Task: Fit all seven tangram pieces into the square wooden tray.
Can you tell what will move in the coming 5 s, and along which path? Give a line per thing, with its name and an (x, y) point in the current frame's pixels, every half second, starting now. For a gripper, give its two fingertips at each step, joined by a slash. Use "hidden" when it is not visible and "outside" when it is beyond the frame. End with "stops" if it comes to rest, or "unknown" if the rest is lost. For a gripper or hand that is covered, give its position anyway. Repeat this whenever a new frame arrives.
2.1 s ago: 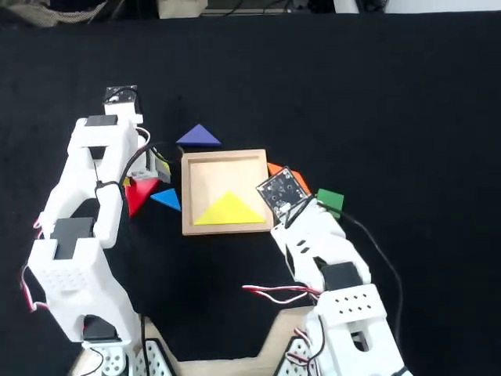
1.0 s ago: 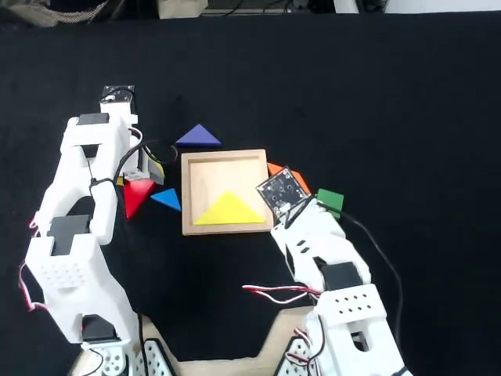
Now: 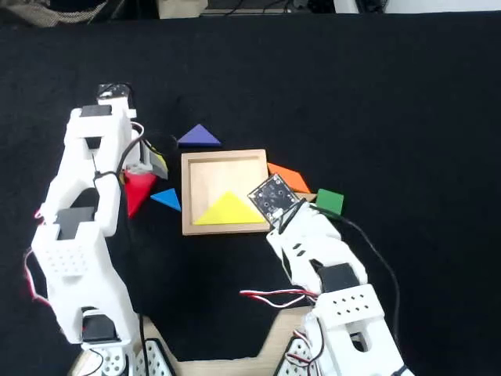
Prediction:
red large triangle: (137, 185) (137, 185) (138, 186) (136, 187) (133, 190) (134, 189) (152, 187) (182, 183) (201, 178) (203, 183) (203, 188)
left gripper: (123, 182)/(166, 178) (123, 177)/(166, 176) (124, 173)/(167, 174) (123, 174)/(165, 180) (122, 179)/(162, 193) (123, 179)/(163, 193) (140, 178)/(181, 189) (169, 176)/(211, 183) (187, 174)/(229, 177) (188, 182)/(231, 183) (187, 188)/(232, 189)
right gripper: (274, 205)/(283, 200) (274, 205)/(283, 200) (274, 205)/(283, 200) (274, 205)/(283, 200) (274, 205)/(283, 200) (274, 205)/(283, 200) (276, 204)/(285, 199) (278, 203)/(288, 198) (294, 200)/(304, 196) (298, 203)/(309, 199) (299, 204)/(309, 200)

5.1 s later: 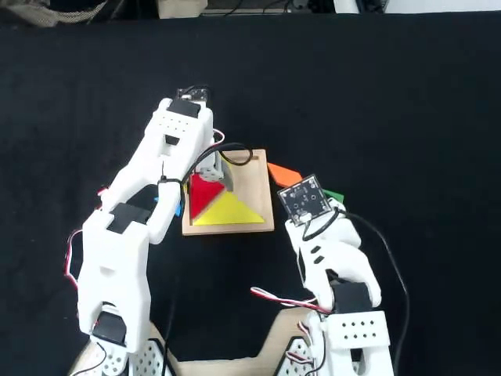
left gripper: (187, 190)/(232, 190) (188, 166)/(220, 164) (196, 161)/(216, 160) (184, 140)/(201, 141) (146, 150)/(161, 152) (108, 184)/(123, 182) (91, 185)/(102, 181) (92, 185)/(102, 182) (93, 186)/(103, 183) (103, 186)/(113, 184) (109, 186)/(118, 185)
right gripper: (299, 204)/(309, 200) (299, 204)/(309, 200) (299, 204)/(309, 200) (312, 201)/(322, 198) (323, 199)/(334, 197) (321, 199)/(332, 195) (309, 183)/(320, 178) (292, 181)/(303, 169) (284, 186)/(298, 167) (284, 187)/(298, 169) (290, 180)/(304, 163)

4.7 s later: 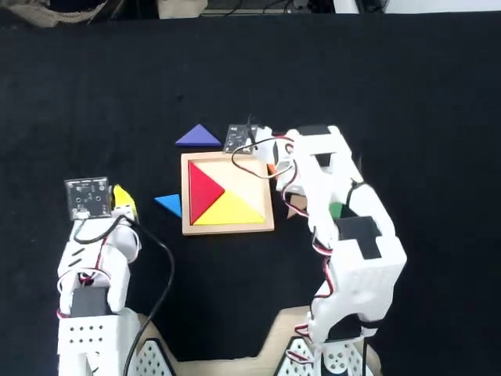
orange parallelogram: (288, 178) (297, 168) (301, 151) (302, 160) (303, 160) (302, 162) (301, 164) (299, 164) (297, 165) (293, 165) (299, 161)
right gripper: (284, 187)/(298, 170) (294, 175)/(308, 159) (292, 153)/(313, 148) (290, 161)/(314, 155) (290, 161)/(317, 153) (288, 164)/(317, 154) (287, 165)/(316, 155) (282, 167)/(312, 156) (280, 168)/(309, 156) (282, 168)/(306, 156) (290, 168)/(309, 156)

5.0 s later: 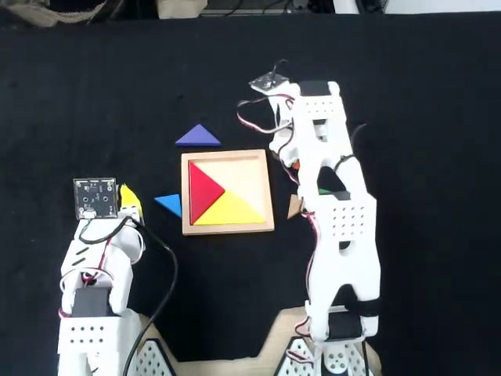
orange parallelogram: (299, 161) (301, 163) (287, 161) (270, 172) (255, 188) (250, 183) (255, 183) (259, 183) (263, 183) (256, 183) (256, 185)
right gripper: (290, 168)/(309, 156) (293, 170)/(312, 157) (279, 169)/(299, 158) (261, 179)/(282, 170) (243, 193)/(265, 184) (239, 190)/(261, 181) (243, 189)/(265, 179) (247, 188)/(269, 178) (251, 184)/(274, 174) (244, 175)/(269, 165) (242, 173)/(266, 162)

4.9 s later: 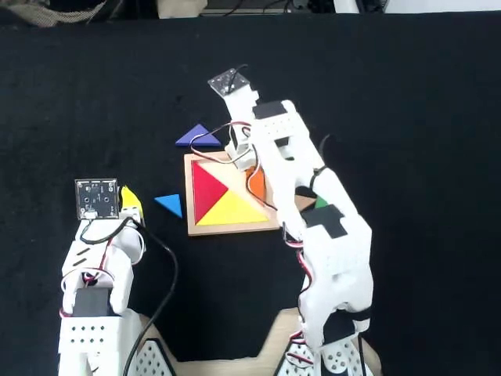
orange parallelogram: (256, 183) (258, 192) (259, 201) stops
left gripper: (116, 187)/(124, 186) (116, 187)/(124, 186) (116, 187)/(124, 186) (110, 187)/(119, 186) (108, 185)/(117, 183) (106, 184)/(115, 182) (101, 186)/(109, 183) (86, 188)/(95, 185) stops
right gripper: (242, 172)/(266, 161) (245, 179)/(265, 168) (247, 186)/(264, 176) (239, 170)/(255, 160) (249, 175)/(265, 165) (238, 168)/(253, 157) (220, 159)/(234, 144) (204, 156)/(215, 132) (199, 158)/(209, 132) (196, 160)/(203, 133) (198, 151)/(204, 129)

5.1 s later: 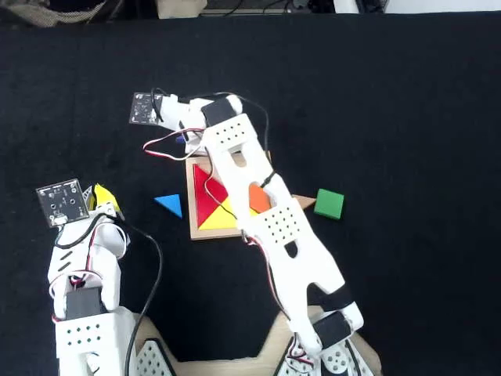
red large triangle: (207, 195) (207, 195) (207, 195) (207, 195) (207, 195) (207, 195) (207, 195) (207, 195) (207, 195) (215, 191) (218, 189)
purple triangle: (199, 137) (216, 120) (233, 102) (248, 122) (261, 165) (265, 166) (268, 168) (254, 172) (256, 168) (269, 167) (278, 157)
square wooden tray: (233, 195) (233, 195) (233, 195) (233, 195) (233, 195) (233, 195) (233, 195) (233, 195) (233, 195) (240, 193) (243, 192)
right gripper: (199, 149)/(204, 128) (216, 133)/(224, 112) (233, 116)/(244, 96) (246, 133)/(259, 115) (256, 173)/(270, 157) (259, 174)/(273, 158) (262, 175)/(276, 159) (250, 180)/(263, 163) (251, 177)/(265, 160) (263, 175)/(277, 158) (272, 165)/(286, 148)

